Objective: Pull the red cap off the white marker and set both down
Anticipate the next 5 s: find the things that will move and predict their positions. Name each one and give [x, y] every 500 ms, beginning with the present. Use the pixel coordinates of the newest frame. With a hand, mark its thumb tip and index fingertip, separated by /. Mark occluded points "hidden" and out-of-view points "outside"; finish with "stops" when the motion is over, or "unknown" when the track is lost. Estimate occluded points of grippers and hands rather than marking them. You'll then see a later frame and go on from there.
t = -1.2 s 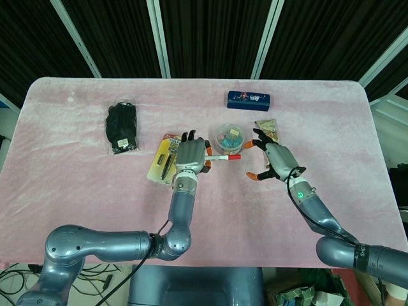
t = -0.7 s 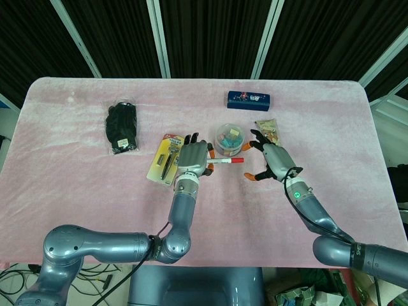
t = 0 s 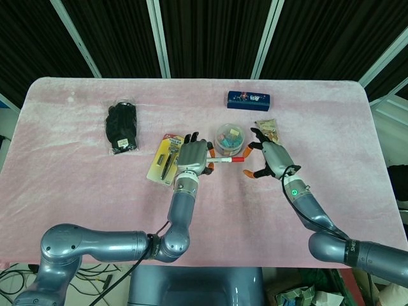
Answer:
white marker: [221, 160] [221, 161] [222, 162] [222, 162] [224, 163] [224, 164] [221, 164] [219, 164] [207, 165] [186, 175] [182, 180]
red marker cap: [238, 159] [237, 160] [238, 162] [239, 162] [241, 163] [241, 164] [244, 164] [251, 163] [268, 169] [250, 185] [244, 193]
left robot hand: [212, 163]/[213, 157] [211, 163]/[212, 158] [212, 164]/[214, 159] [213, 164]/[214, 159] [215, 166]/[216, 161] [215, 166]/[216, 161] [213, 166]/[214, 161] [211, 166]/[212, 161] [198, 167]/[200, 161] [177, 177]/[178, 171] [174, 200]/[176, 159]
right robot hand: [244, 171]/[244, 157] [243, 168]/[245, 159] [242, 167]/[244, 157] [242, 166]/[244, 157] [242, 165]/[243, 159] [242, 166]/[244, 161] [246, 167]/[247, 162] [252, 166]/[254, 161] [270, 172]/[272, 166] [251, 188]/[252, 182] [247, 199]/[249, 161]

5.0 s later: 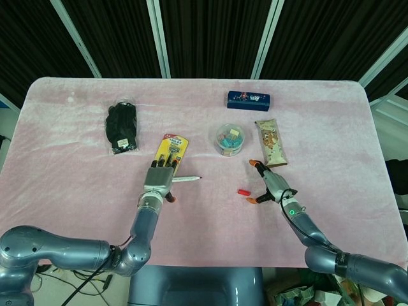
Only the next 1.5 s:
left robot hand: [174, 200]/[176, 159] [172, 184]/[176, 142] [139, 172]/[146, 132] [79, 195]/[79, 154]
right robot hand: [247, 199]/[249, 161] [283, 176]/[290, 136] [332, 174]/[343, 131] [341, 201]/[352, 156]

